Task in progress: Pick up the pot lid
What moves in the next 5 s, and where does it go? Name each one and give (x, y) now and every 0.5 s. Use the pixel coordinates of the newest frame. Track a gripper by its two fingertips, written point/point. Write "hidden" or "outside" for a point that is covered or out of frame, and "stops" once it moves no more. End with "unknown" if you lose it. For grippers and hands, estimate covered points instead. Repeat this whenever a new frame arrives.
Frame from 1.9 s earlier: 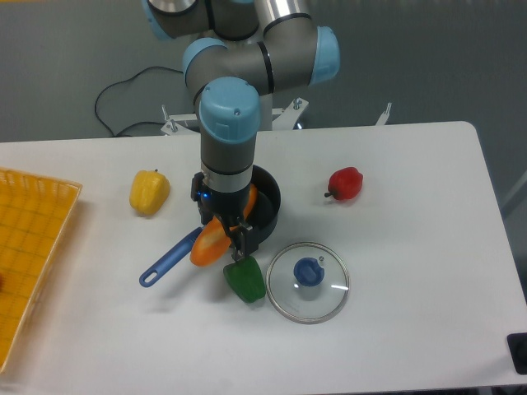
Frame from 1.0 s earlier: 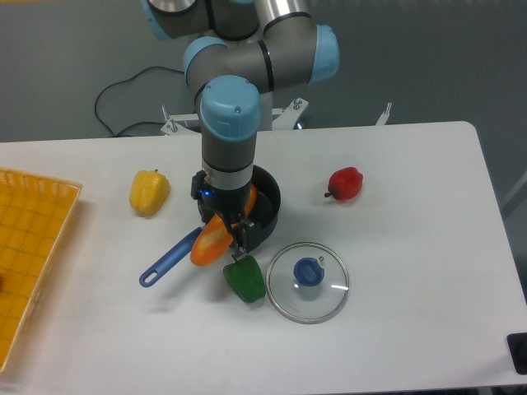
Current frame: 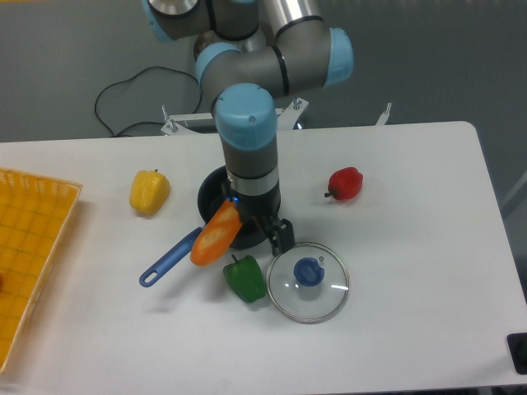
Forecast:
gripper: (279, 251)/(248, 221) (308, 260)/(280, 227) (327, 269)/(296, 237) (335, 267)/(302, 237) (332, 266)/(300, 236) (332, 266)/(299, 238) (329, 282)/(296, 253) (328, 287)/(296, 257) (325, 289)/(294, 258) stops

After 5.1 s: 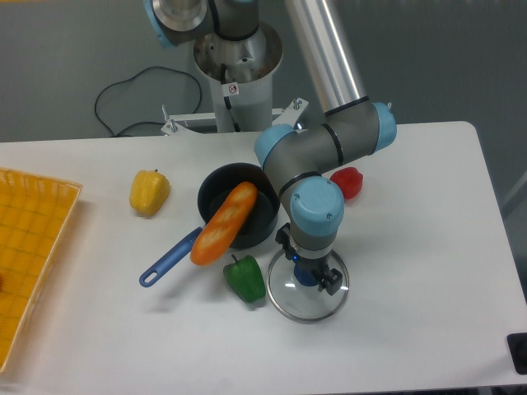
glass pot lid with blue knob: (308, 282) (308, 282) (308, 282) (307, 281) (306, 280) (308, 281) (311, 281) (313, 279) (307, 268) (297, 260) (290, 261)
gripper: (321, 286)/(291, 256) (321, 287)/(291, 256) (321, 287)/(291, 257) (320, 286)/(292, 258) (316, 284)/(296, 264) (316, 284)/(298, 266) (323, 284)/(304, 266) (323, 281)/(304, 262) (318, 268)/(298, 249) (305, 261)/(286, 242) (293, 264)/(275, 244)

